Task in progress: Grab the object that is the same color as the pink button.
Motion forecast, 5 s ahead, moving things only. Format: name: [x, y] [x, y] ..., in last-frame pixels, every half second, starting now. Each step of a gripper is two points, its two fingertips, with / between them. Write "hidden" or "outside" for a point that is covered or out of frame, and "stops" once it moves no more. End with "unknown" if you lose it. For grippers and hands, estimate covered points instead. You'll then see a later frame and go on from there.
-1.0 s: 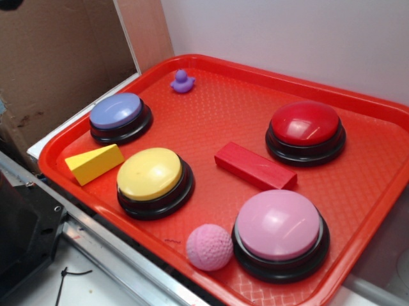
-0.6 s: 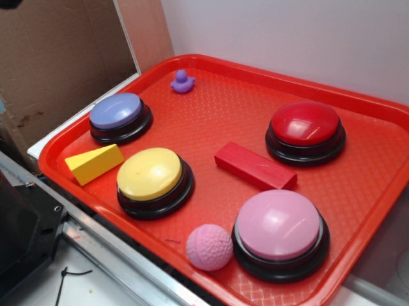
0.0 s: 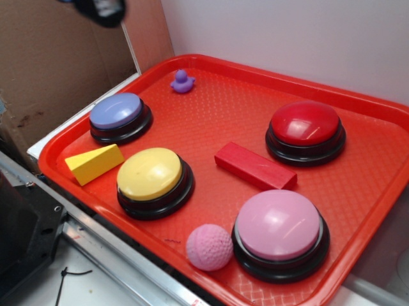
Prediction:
pink dimpled ball: [210, 247] [210, 247] [210, 247] [210, 247] [210, 247] [210, 247] [204, 245] [197, 242] [189, 220] [152, 153] [70, 67]
robot's right gripper: [78, 9]/[110, 27] [156, 87]/[178, 131] [148, 153]/[156, 206] [156, 175]/[167, 221] [180, 193]/[191, 243] [212, 238]/[223, 294] [201, 240]/[214, 294] [192, 233]/[203, 276] [186, 238]/[192, 269] [133, 158]/[137, 181] [55, 36]/[56, 48]

